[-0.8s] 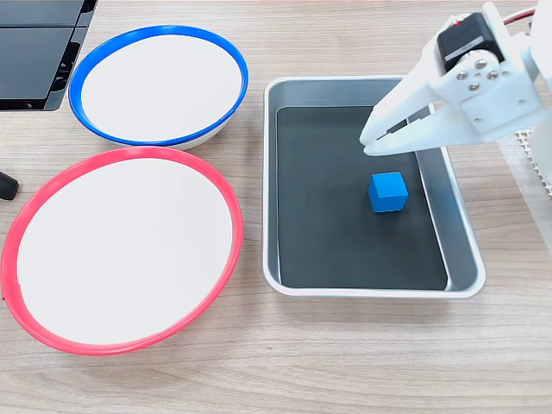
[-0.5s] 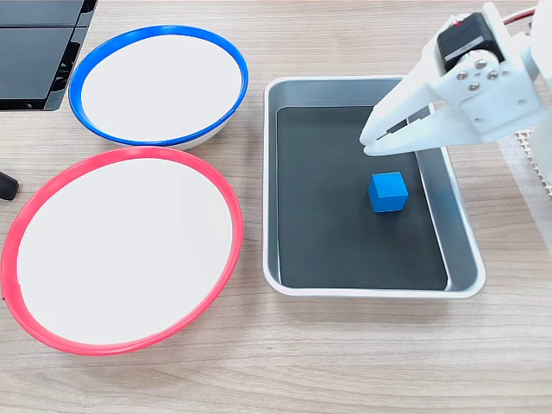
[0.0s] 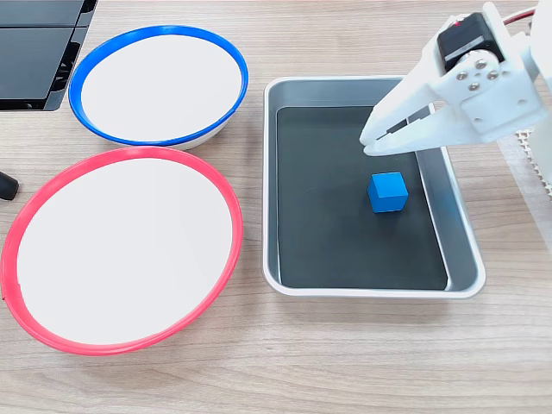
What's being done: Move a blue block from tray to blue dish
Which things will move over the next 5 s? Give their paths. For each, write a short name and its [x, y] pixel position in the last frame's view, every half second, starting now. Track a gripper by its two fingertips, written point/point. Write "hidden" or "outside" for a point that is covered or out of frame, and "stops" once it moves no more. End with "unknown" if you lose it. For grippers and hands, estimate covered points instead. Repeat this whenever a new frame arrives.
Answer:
blue block: [387, 192] [387, 192] [387, 192] [387, 192] [385, 189] [365, 169] [243, 102] [167, 95] [156, 110] stops
white robot gripper: [361, 141]/[365, 152] [361, 135]/[365, 146] [377, 140]/[383, 166] [388, 149]/[398, 189] [382, 166]/[395, 206] [363, 162]/[368, 188] [249, 99]/[235, 116] [185, 76]/[147, 83] outside outside [351, 135]/[355, 146]

